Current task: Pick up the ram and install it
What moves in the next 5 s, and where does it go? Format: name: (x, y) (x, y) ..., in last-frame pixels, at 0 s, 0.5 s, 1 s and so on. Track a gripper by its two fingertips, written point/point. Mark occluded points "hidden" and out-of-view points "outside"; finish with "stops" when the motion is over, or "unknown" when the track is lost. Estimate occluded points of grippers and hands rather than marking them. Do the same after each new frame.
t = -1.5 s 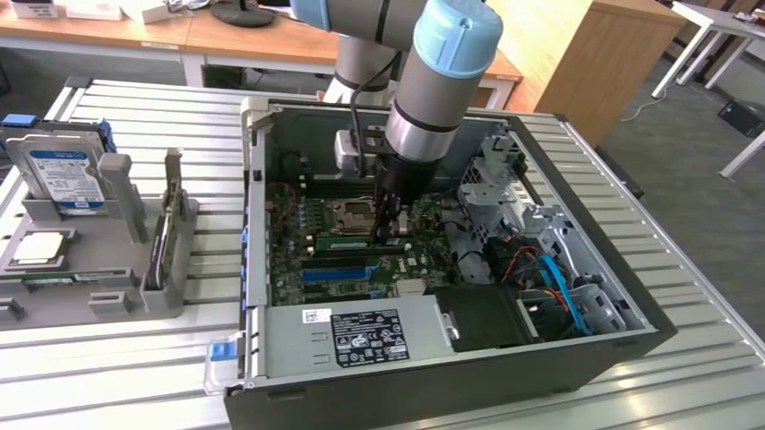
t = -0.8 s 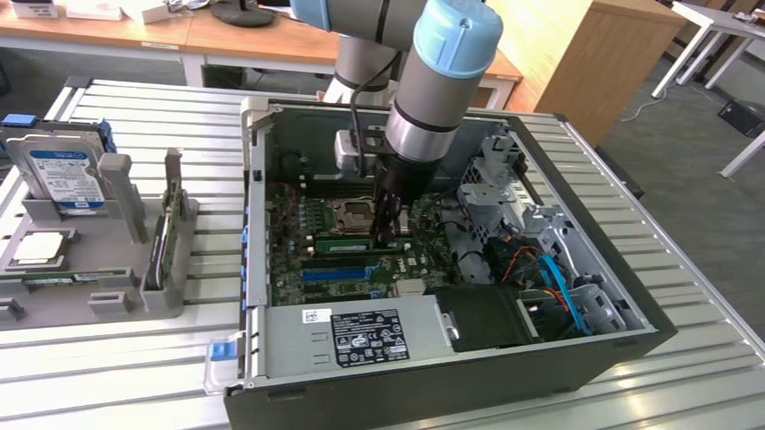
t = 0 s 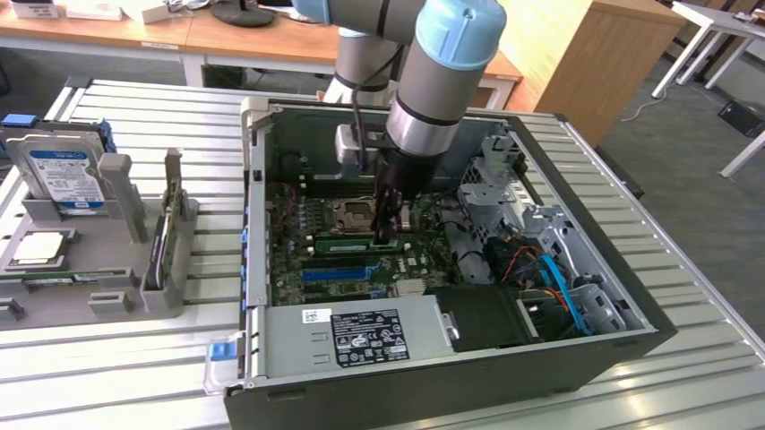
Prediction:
black robot gripper: (379, 240)/(379, 235) (381, 236)/(381, 231) (382, 232)/(382, 227) (384, 228)/(384, 223) (385, 226)/(385, 221) stops

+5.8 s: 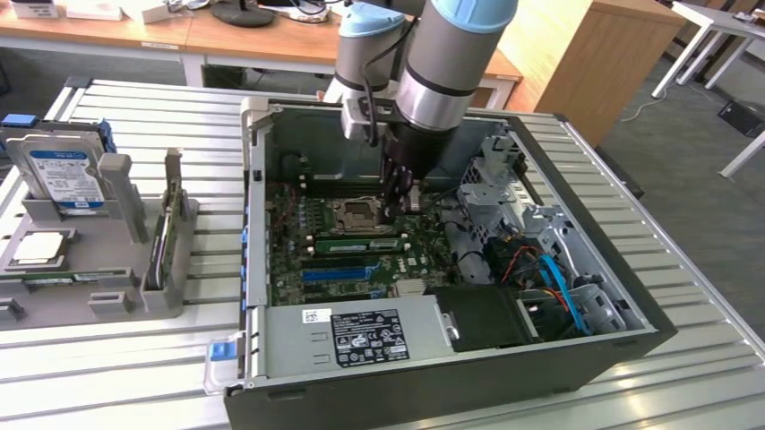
black robot gripper: (387, 220)/(387, 216) (395, 219)/(395, 215) (402, 219)/(402, 215) (408, 219)/(408, 215) (410, 219)/(410, 215) (411, 220)/(411, 216) (411, 222)/(411, 218) (410, 225)/(410, 221) stops

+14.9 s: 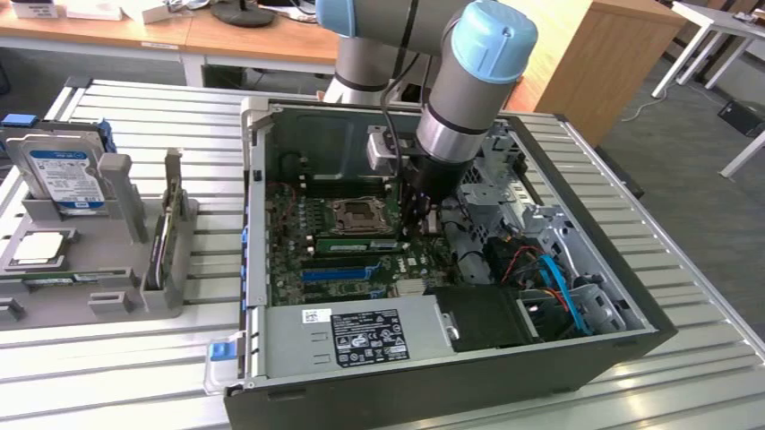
black robot gripper: (405, 239)/(405, 235) (406, 234)/(406, 230) (407, 231)/(407, 227) (408, 229)/(408, 226) (399, 230)/(399, 226) (391, 230)/(391, 227) (382, 231)/(382, 227) (373, 232)/(373, 228) (367, 232)/(367, 229) (361, 233)/(361, 229) (355, 233)/(355, 230)

